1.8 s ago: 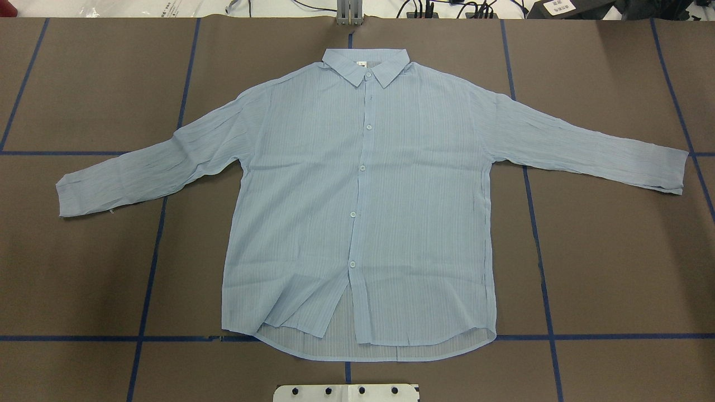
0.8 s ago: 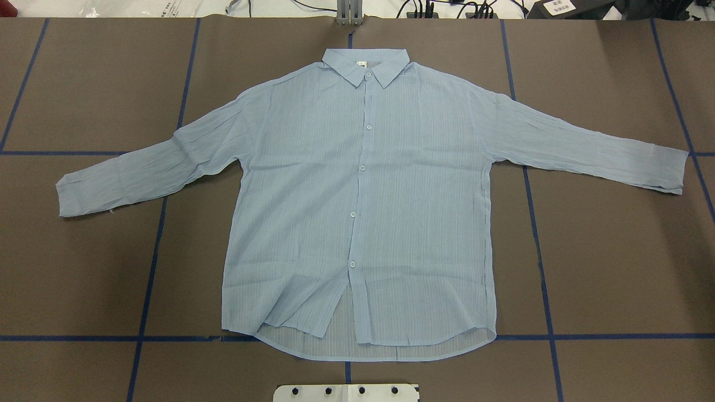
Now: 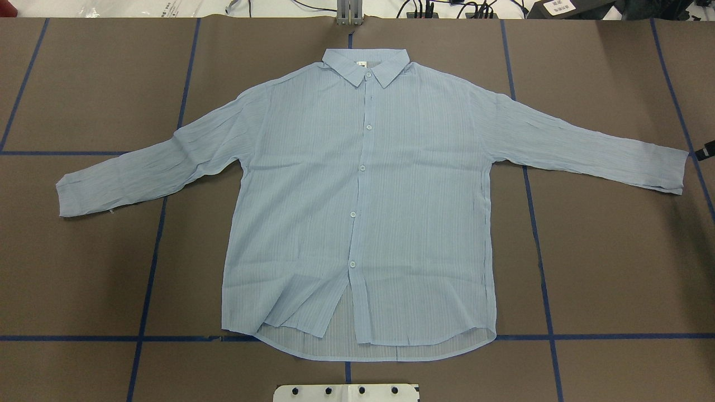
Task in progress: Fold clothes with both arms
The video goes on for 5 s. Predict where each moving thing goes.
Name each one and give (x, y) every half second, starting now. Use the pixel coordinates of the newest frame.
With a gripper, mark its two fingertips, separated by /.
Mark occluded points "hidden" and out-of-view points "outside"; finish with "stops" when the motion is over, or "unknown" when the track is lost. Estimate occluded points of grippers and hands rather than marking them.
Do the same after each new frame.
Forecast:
robot's right gripper: (701, 157)/outside (680, 153)/(713, 143) (678, 155)/(708, 144) (673, 157)/(698, 148) (670, 161)/(692, 153) (673, 160)/(686, 156) (676, 156)/(676, 156) (672, 144)/(672, 144) (662, 127)/(662, 127) (581, 140)/(582, 140) (498, 127)/(499, 127)

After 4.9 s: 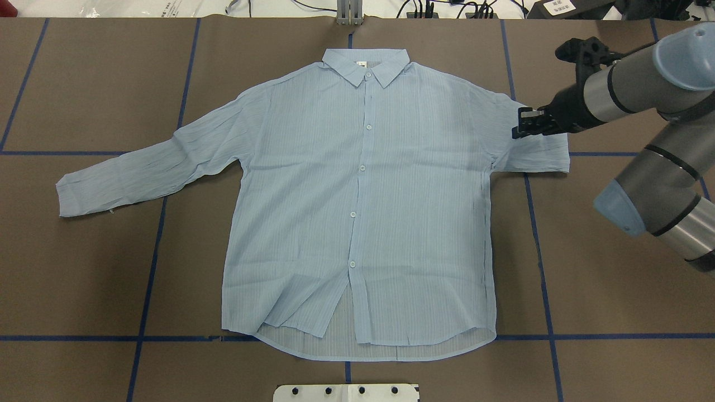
robot's left gripper: outside outside outside outside outside outside outside outside (17, 161)/(54, 149) (38, 195)/(72, 181) (39, 196)/(69, 185)
robot's right gripper: (515, 134)/(515, 134) (446, 101)/(447, 101) (379, 86)/(380, 86) (337, 90)/(337, 90) (323, 95)/(324, 95) (311, 94)/(315, 94) (290, 91)/(327, 91) (304, 86)/(346, 86) (353, 80)/(396, 81) (378, 85)/(421, 85) (378, 85)/(422, 85)

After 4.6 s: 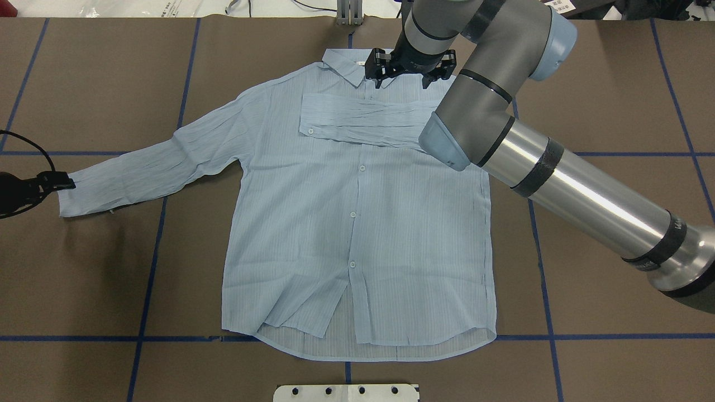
robot's left gripper: (39, 197)/(72, 183) (40, 196)/(69, 185) (41, 187)/(69, 179) (41, 185)/(66, 178) (41, 182)/(66, 177) (47, 186)/(72, 182) (50, 188)/(73, 185) stops

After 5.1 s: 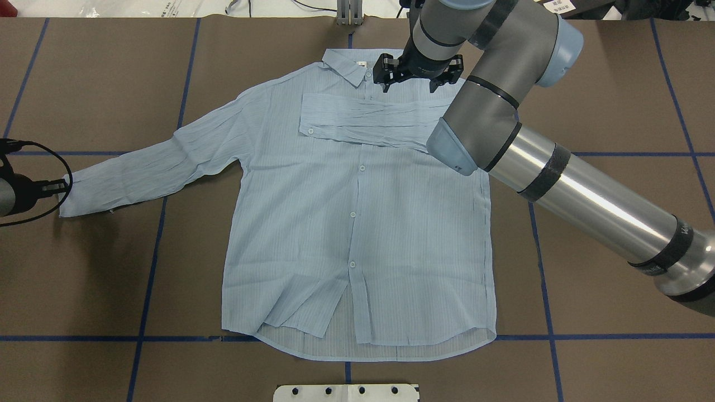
light blue button-up shirt: (343, 204) (343, 204) (343, 204) (343, 204) (343, 204) (348, 205) (353, 206) (358, 209) (363, 211) stops
robot's left gripper: (54, 187)/(65, 186) (55, 187)/(66, 185) (56, 188)/(66, 186) (61, 186)/(61, 186) (65, 177)/(65, 177) (101, 150)/(101, 150) (178, 104)/(178, 104) (264, 78)/(264, 78) (347, 66)/(347, 66) (384, 57)/(384, 56) (400, 76)/(400, 76)
robot's right gripper: (386, 89)/(429, 89) (387, 89)/(429, 89) (387, 90)/(430, 90) (387, 90)/(430, 90) (390, 91)/(432, 92) (429, 101)/(471, 101) (472, 113)/(513, 110) (521, 132)/(562, 127) (544, 144)/(585, 138) stops

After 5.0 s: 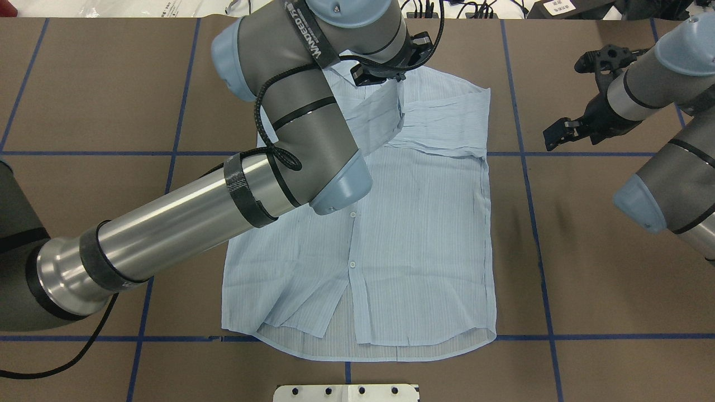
robot's left gripper: (400, 76)/(400, 76) (410, 108)/(410, 108) (438, 137)/(439, 137) (430, 144)/(462, 132) (371, 154)/(413, 144) (290, 166)/(335, 163) (259, 178)/(306, 177) stops
robot's right gripper: (548, 147)/(590, 141) (548, 146)/(589, 140) (547, 146)/(589, 140) (544, 144)/(585, 139) (534, 154)/(576, 152) (503, 212)/(546, 211) (467, 281)/(511, 281) (472, 310)/(515, 310) (476, 314)/(516, 320) (479, 315)/(509, 323) (481, 323)/(503, 329)

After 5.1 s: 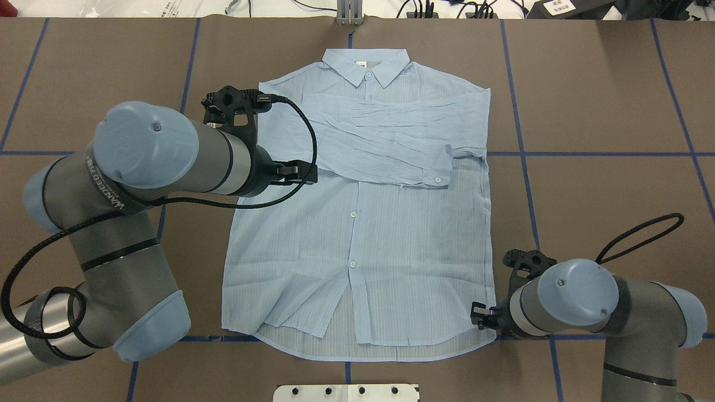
robot's left gripper: (262, 179)/(309, 178) (263, 179)/(309, 178) (263, 179)/(309, 178) (262, 179)/(308, 178) (247, 204)/(293, 203) (218, 262)/(261, 262) (208, 299)/(246, 298) (209, 310)/(242, 309) (212, 316)/(242, 315) (214, 321)/(241, 320) (216, 325)/(243, 324)
robot's right gripper: (481, 324)/(503, 330) (482, 328)/(503, 334) (484, 332)/(500, 336) (490, 336)/(491, 336) (486, 335)/(486, 335) (485, 330)/(485, 330) (482, 322)/(482, 322) (484, 313)/(484, 313) (485, 309)/(485, 309) (486, 305)/(486, 305) (486, 304)/(487, 304)

